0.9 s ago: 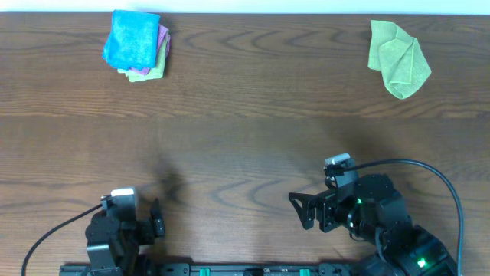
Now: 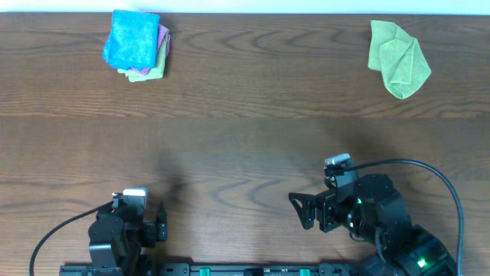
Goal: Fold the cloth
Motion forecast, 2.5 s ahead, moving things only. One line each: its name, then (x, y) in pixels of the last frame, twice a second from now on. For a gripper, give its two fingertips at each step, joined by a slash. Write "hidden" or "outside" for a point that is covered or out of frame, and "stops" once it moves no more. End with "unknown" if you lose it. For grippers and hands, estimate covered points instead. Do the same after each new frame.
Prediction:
robot's right gripper: (290, 196)/(324, 182) (315, 182)/(353, 173) (341, 190)/(382, 188) (347, 195)/(388, 196) stops

